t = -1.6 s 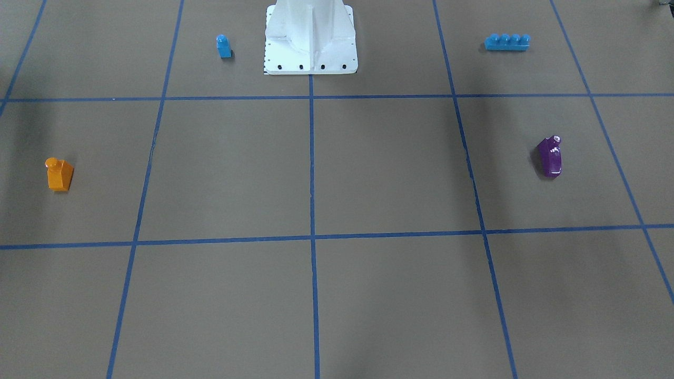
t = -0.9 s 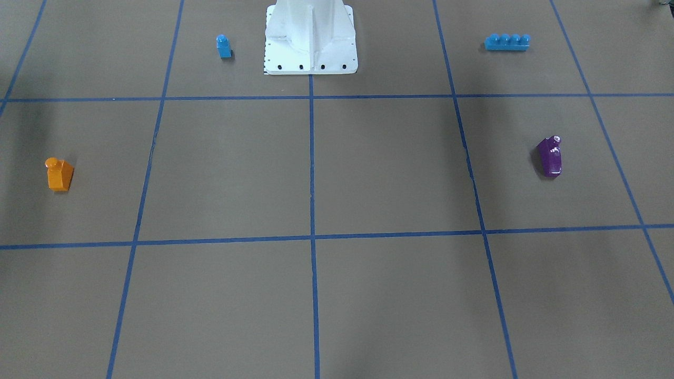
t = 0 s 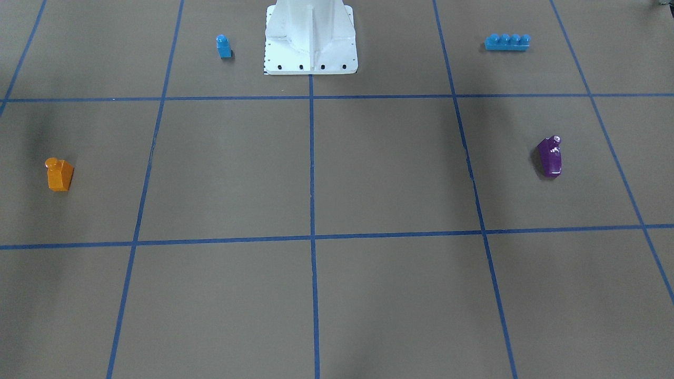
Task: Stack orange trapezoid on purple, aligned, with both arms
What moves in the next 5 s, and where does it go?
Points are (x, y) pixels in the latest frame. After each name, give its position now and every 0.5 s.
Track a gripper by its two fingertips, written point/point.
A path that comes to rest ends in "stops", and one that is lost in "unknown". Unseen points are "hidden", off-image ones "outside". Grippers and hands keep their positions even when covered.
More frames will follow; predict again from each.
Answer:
purple trapezoid block: (550, 157) (550, 157) (550, 157) (549, 157) (548, 158) (547, 158) (505, 160) (450, 161) (393, 166) (341, 172) (318, 175)
robot's left gripper: outside outside/(646, 142) (612, 148)/(579, 145) (570, 149)/(539, 146) (556, 150)/(543, 149) (554, 150)/(541, 148) (529, 150)/(516, 148) (459, 149)/(444, 148) (372, 154)/(358, 154) (331, 161)/(317, 161) (321, 165)/(308, 165)

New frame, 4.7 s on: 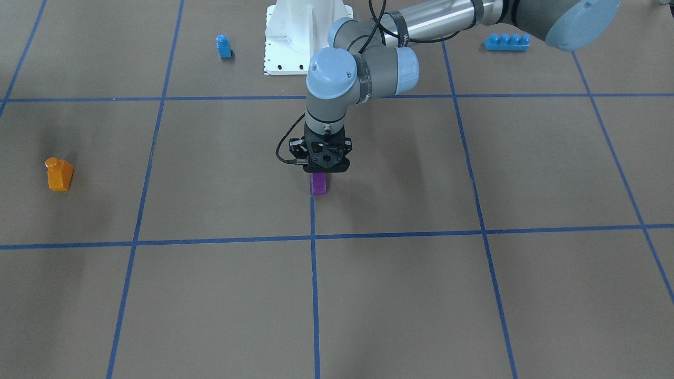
orange trapezoid block: (59, 175) (59, 175) (59, 175) (59, 175) (59, 175) (59, 175) (59, 175) (59, 175) (61, 176) (101, 183) (150, 184)
robot's left gripper: (324, 164)/(311, 164) (320, 164)/(307, 164) (325, 162)/(300, 161) (366, 157)/(328, 154) (493, 147)/(453, 136) (599, 143)/(555, 129) stops
robot's right gripper: outside outside outside outside (14, 167)/outside (48, 166)/(8, 171) (71, 166)/(32, 170) (72, 168)/(44, 171) (70, 170)/(56, 172) (95, 180)/(81, 183) (173, 176)/(158, 178)

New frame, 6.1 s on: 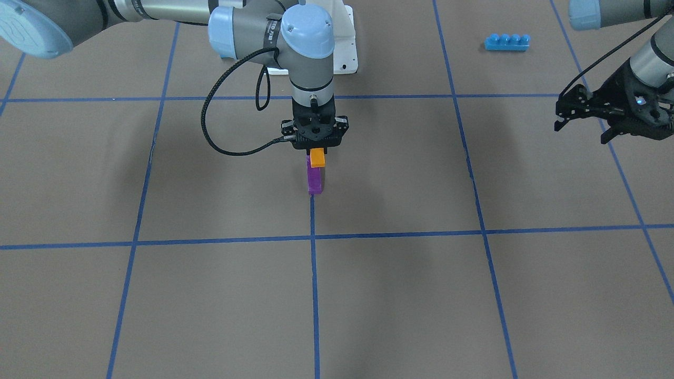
robot's left gripper: (600, 141)/(557, 128) (600, 141)/(557, 128) (600, 140)/(557, 128) (600, 140)/(557, 128) (600, 140)/(557, 128) (600, 140)/(557, 128) (600, 140)/(557, 128) (600, 140)/(557, 127) (605, 139)/(561, 127) (653, 135)/(607, 125) outside/(654, 112)
robot's right gripper: (323, 149)/(309, 150) (321, 153)/(307, 154) (319, 156)/(306, 157) (320, 155)/(307, 156) (319, 155)/(306, 156) (321, 162)/(307, 163) (323, 161)/(308, 163) (333, 160)/(298, 163) (306, 162)/(264, 165) (204, 171)/(154, 178) (71, 176)/(16, 188)

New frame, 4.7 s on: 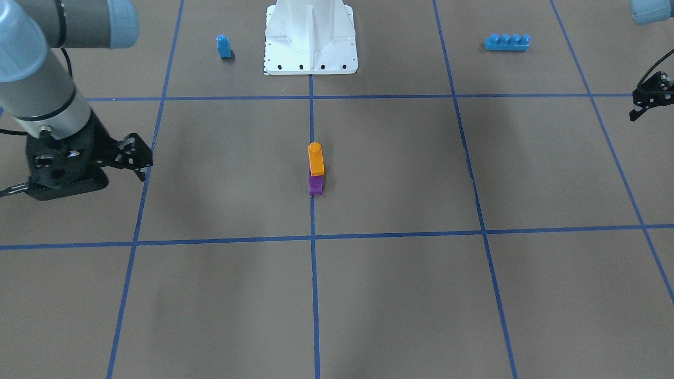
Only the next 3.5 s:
robot's left gripper: outside/(632, 119) outside outside stops
robot's right gripper: (147, 174)/(95, 183) (13, 171)/outside outside outside stops

